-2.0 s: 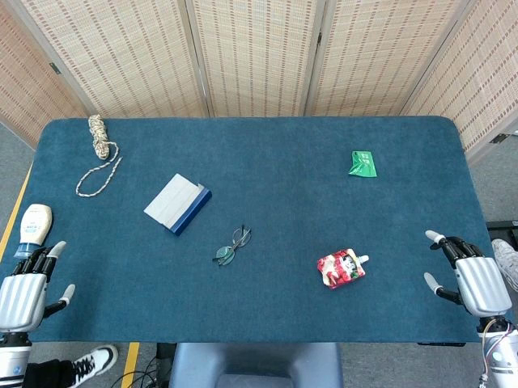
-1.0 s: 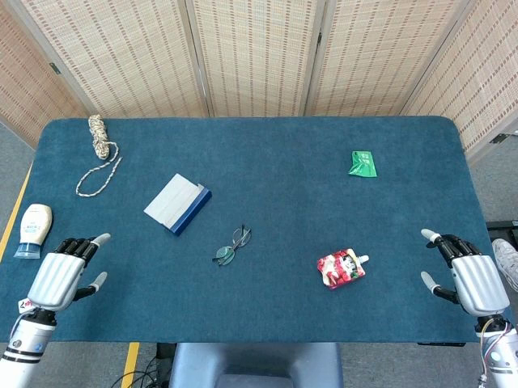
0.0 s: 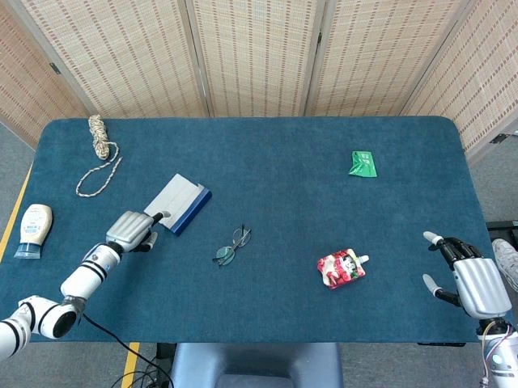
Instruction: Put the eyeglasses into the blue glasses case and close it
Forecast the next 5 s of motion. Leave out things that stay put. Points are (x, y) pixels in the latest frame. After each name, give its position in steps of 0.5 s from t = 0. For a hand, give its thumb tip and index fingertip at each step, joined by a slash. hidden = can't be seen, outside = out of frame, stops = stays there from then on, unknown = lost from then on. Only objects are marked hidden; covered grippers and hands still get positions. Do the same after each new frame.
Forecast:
blue glasses case: (178, 205) (178, 205) (169, 227) (170, 238) (170, 238) (154, 246) (138, 259) (133, 265) (133, 265) (135, 264) (137, 264)
left robot hand: (155, 234)/(168, 214) (157, 238)/(168, 221) (159, 253)/(169, 241) (165, 255)/(184, 229) (179, 239)/(193, 220) (161, 234)/(172, 217) (130, 244)/(140, 225) (124, 258)/(135, 239) (130, 266)/(140, 250) (145, 251)/(153, 237) (147, 248)/(159, 224)
right robot hand: (424, 276)/(425, 234) (426, 276)/(427, 234) (426, 276)/(427, 234) (430, 277)/(432, 235) (435, 278)/(438, 236) (432, 279)/(436, 237) (430, 279)/(432, 237) (430, 278)/(432, 236) (433, 279)/(437, 237) stops

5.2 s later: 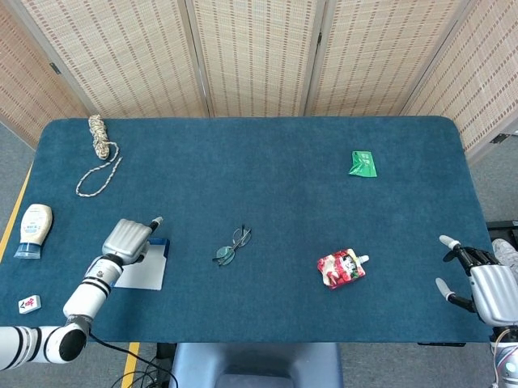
blue glasses case: (138, 264) (138, 264) (140, 262) (151, 246) (156, 240) stops
left robot hand: (147, 247)/(161, 219) (132, 258)/(147, 218) (144, 247)/(157, 211) (158, 228)/(172, 194) (162, 214)/(176, 177) (190, 237)/(206, 211) (214, 261)/(232, 246) (214, 278)/(231, 265) (197, 271)/(212, 258) (190, 256)/(204, 242) (203, 253)/(217, 236)

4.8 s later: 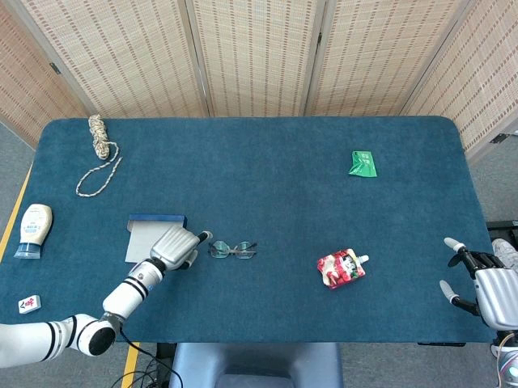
thin-framed eyeglasses: (232, 250) (232, 250) (232, 250) (231, 250) (227, 254) (206, 252) (172, 244) (155, 237) stops
left robot hand: (196, 252)/(211, 234) (215, 255)/(226, 238) (225, 256)/(234, 240) (227, 255)/(234, 241) (225, 256)/(231, 244) (203, 255)/(208, 241) (166, 251)/(172, 232) (144, 247)/(154, 222) (137, 252)/(151, 214) (136, 254)/(151, 207) (140, 246)/(156, 199)

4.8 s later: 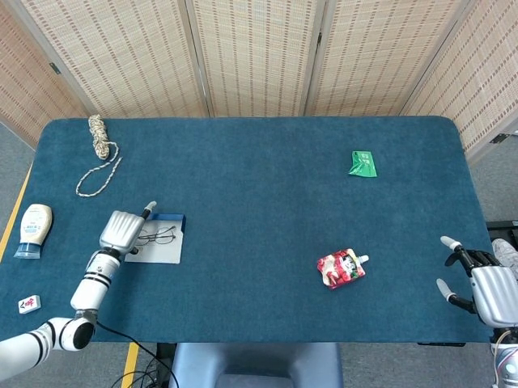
thin-framed eyeglasses: (153, 236) (152, 234) (154, 227) (153, 226) (153, 226) (153, 226) (153, 226) (153, 226) (153, 225) (154, 225) (156, 220)
left robot hand: (138, 251)/(155, 203) (142, 239)/(158, 193) (146, 232)/(159, 186) (144, 230)/(156, 183) (142, 232)/(154, 186) (142, 248)/(154, 209) (143, 266)/(156, 233) (142, 265)/(155, 233) (141, 263)/(152, 231) (141, 263)/(152, 230) (142, 256)/(153, 221)

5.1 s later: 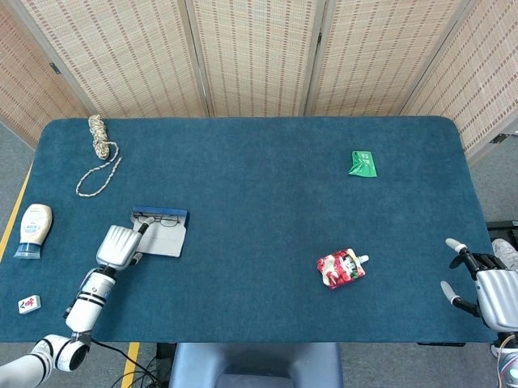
blue glasses case: (158, 230) (160, 224) (162, 220) (162, 227) (156, 246) (155, 238) (153, 226) (151, 220) stops
thin-framed eyeglasses: (157, 219) (159, 217) (161, 215) (160, 221) (154, 242) (152, 236) hidden hidden hidden hidden hidden
left robot hand: (142, 254)/(153, 219) (149, 242)/(154, 217) (154, 236)/(156, 218) (153, 245)/(155, 230) (145, 263)/(147, 247) (142, 247)/(146, 229) (143, 229)/(146, 210) (142, 214)/(146, 194) (145, 217)/(153, 183) (146, 236)/(154, 202) (147, 233)/(151, 205)

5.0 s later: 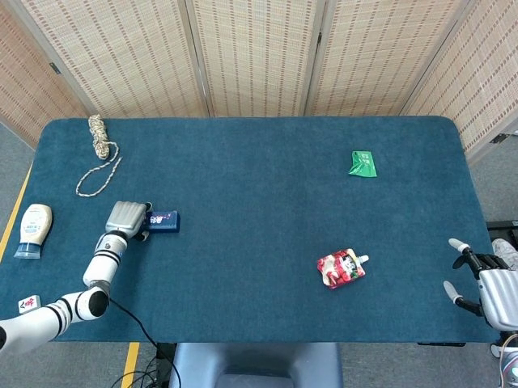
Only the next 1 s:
left robot hand: (147, 233)/(151, 205) (151, 235)/(154, 193) (115, 248)/(109, 204)

